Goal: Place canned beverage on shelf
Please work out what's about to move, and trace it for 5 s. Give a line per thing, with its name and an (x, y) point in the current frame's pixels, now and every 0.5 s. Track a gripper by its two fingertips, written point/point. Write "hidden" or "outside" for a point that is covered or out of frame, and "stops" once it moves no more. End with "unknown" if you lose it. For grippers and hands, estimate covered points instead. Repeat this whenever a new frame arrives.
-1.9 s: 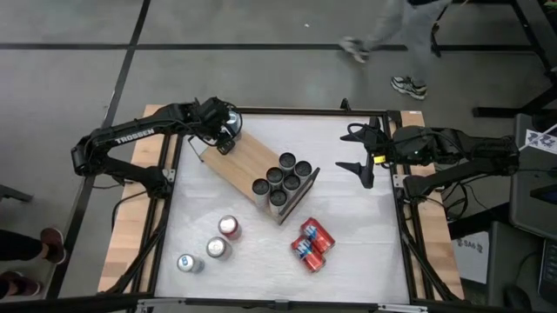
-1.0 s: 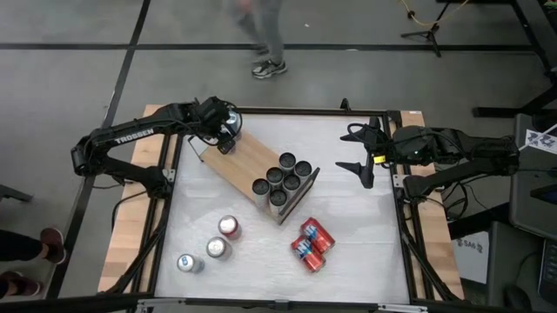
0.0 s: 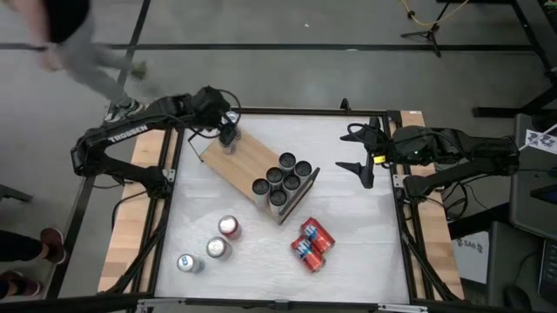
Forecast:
robot's left gripper: (223, 116)/(234, 128) (229, 133)/(240, 141) (224, 158)/(232, 162) (226, 155)/(230, 157) (225, 147)/(226, 148) (222, 141)/(222, 141) (225, 150)/(225, 150) (230, 169)/(230, 169) (219, 198)/(219, 198) (215, 195)/(218, 197) (212, 192)/(219, 198)

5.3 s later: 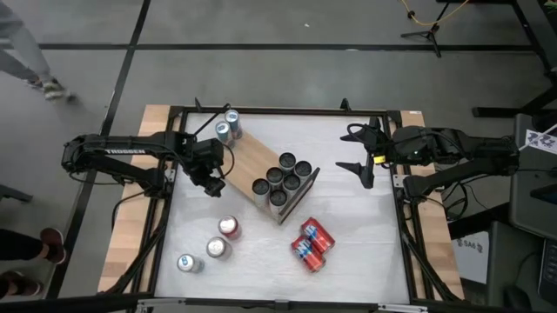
robot's left gripper: (212, 189)/(220, 196) (212, 183)/(222, 190) (213, 179)/(222, 187) (213, 182)/(225, 192) (221, 189)/(232, 197) (226, 185)/(238, 195) (223, 205)/(235, 219) (221, 209)/(233, 223) (223, 217)/(235, 232) stops
robot's right gripper: (336, 163)/(340, 140) (336, 163)/(340, 140) (336, 163)/(340, 140) (336, 163)/(340, 140) (336, 163)/(340, 140) (336, 163)/(340, 140) (336, 163)/(340, 140) (336, 163)/(340, 140) (336, 163)/(340, 140) (336, 163)/(340, 140) (335, 187)/(336, 165)

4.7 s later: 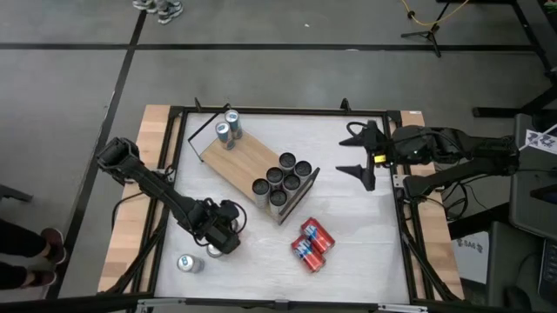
red soda can: (230, 228) (230, 226) (229, 223) (232, 207) (236, 177) (238, 168) stops
robot's left gripper: (224, 218)/(235, 234) (226, 216)/(236, 230) (226, 214)/(234, 227) (226, 196)/(233, 210) (232, 167)/(236, 182) (233, 155)/(236, 171) (239, 160)/(240, 176) (242, 164)/(241, 180) (242, 162)/(242, 180) (242, 159)/(242, 178) (241, 157)/(244, 178)
robot's right gripper: (336, 167)/(339, 145) (329, 198)/(329, 177) (327, 208)/(329, 191) stops

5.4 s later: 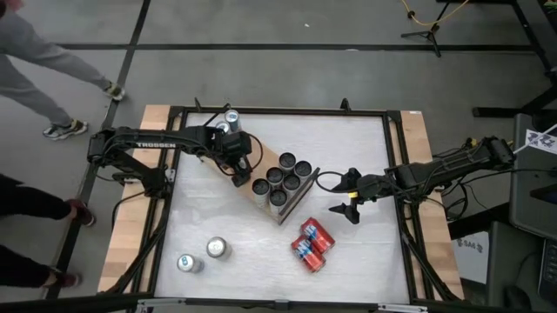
robot's left gripper: (238, 159)/(248, 176) (238, 161)/(248, 177) (231, 163)/(247, 174) (228, 166)/(245, 174) (232, 166)/(244, 173) (244, 155)/(255, 163) (239, 157)/(247, 167) (234, 158)/(241, 171) stops

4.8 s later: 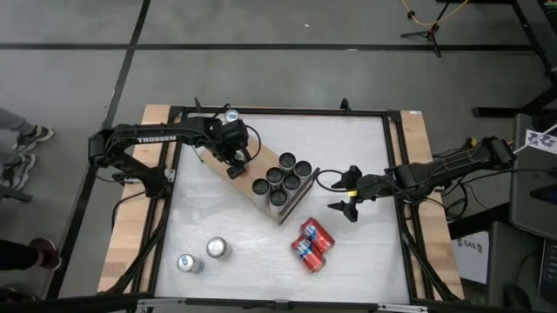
red soda can: (241, 164) (241, 164) (241, 164) (241, 164) (240, 164) (242, 165) (247, 165) (251, 166) (254, 167) (256, 168) (259, 167)
robot's left gripper: (233, 155)/(241, 169) (234, 153)/(243, 167) (234, 152)/(242, 165) (229, 151)/(238, 163) (221, 144)/(234, 153) (203, 151)/(219, 158) (213, 152)/(229, 160) (224, 152)/(240, 159) (229, 155)/(244, 163) (231, 154)/(247, 162) (226, 165)/(241, 175)

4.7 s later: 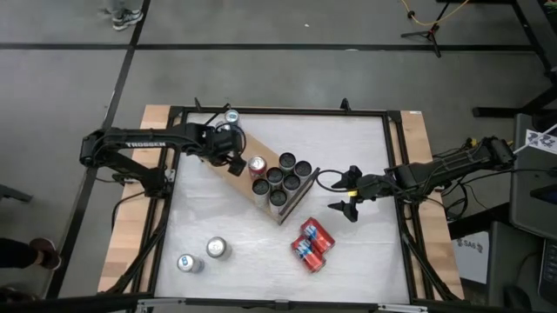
red soda can: (258, 169) (261, 166) (263, 163) (265, 160) stops
robot's left gripper: (224, 158)/(239, 166) (231, 166)/(246, 175) (242, 158)/(256, 167) (242, 153)/(257, 161) (240, 153)/(254, 162) (228, 179)/(239, 187) (210, 216)/(219, 228) (182, 246)/(197, 256) (169, 258)/(181, 272) (179, 252)/(189, 268) (186, 251)/(193, 270)

